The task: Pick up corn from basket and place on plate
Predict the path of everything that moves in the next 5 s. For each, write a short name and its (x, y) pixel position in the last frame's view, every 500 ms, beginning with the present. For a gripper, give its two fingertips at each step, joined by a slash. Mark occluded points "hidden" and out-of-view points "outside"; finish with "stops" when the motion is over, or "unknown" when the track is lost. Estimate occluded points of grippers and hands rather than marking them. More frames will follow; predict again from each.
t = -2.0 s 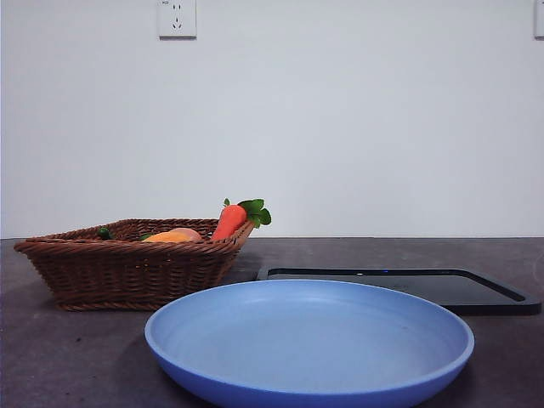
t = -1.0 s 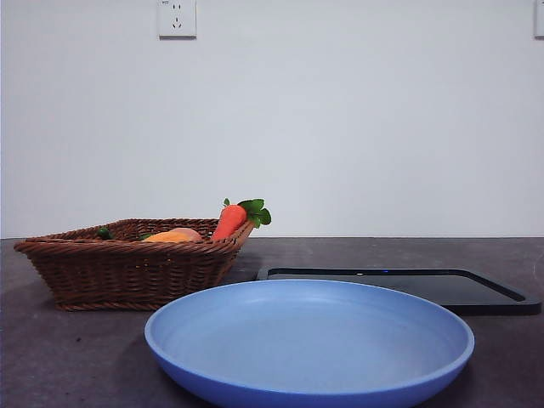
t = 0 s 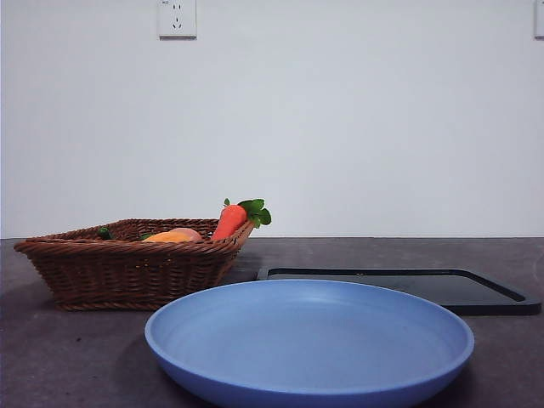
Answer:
blue plate: (309, 343) (309, 343) (309, 343) (309, 343) (309, 343) (309, 346) (324, 284) (353, 106) (393, 55) (405, 69) (400, 99)
orange corn cob: (168, 248) (168, 248) (168, 248) (168, 248) (168, 248) (168, 248) (168, 248) (168, 248) (168, 248) (168, 249) (172, 196)
left gripper: outside outside outside outside outside outside outside (56, 133)/(119, 103) (141, 238)/(201, 235) (148, 254)/(192, 254) (163, 192)/(203, 201)
right gripper: outside outside outside (432, 209)/(477, 237) (407, 265)/(447, 283) (396, 311)/(416, 318) (415, 247)/(422, 252) (450, 97)/(457, 104) (500, 44)/(507, 51) (506, 51)/(512, 58) (498, 80)/(505, 87)

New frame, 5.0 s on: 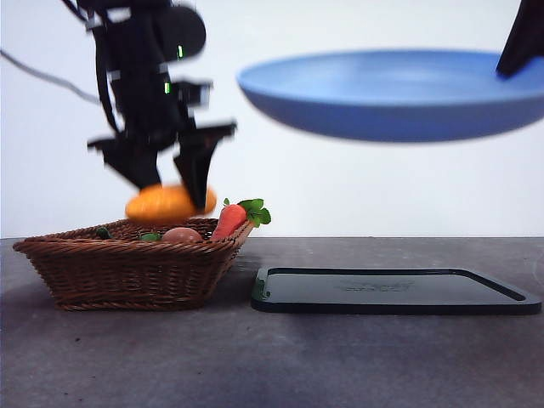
blue plate: (403, 94) (341, 177) (316, 175) (321, 177) (332, 179) (366, 223) (378, 259) (379, 272) stops
orange corn cob: (171, 205) (230, 82) (299, 125) (313, 149) (360, 163) (396, 213) (403, 250) (400, 264) stops
left gripper: (162, 201)/(201, 210) (215, 81)/(264, 82) (282, 123)/(336, 119) (289, 143)/(347, 133) (235, 37)/(295, 56) outside outside outside outside outside outside
right gripper: (502, 75)/(508, 82) (431, 168)/(437, 173) (407, 179)/(413, 184) (410, 179)/(416, 184) (425, 177)/(431, 183) (448, 219)/(454, 223) (450, 248)/(461, 254) (465, 229)/(489, 242) (496, 91)/(528, 114) outside outside

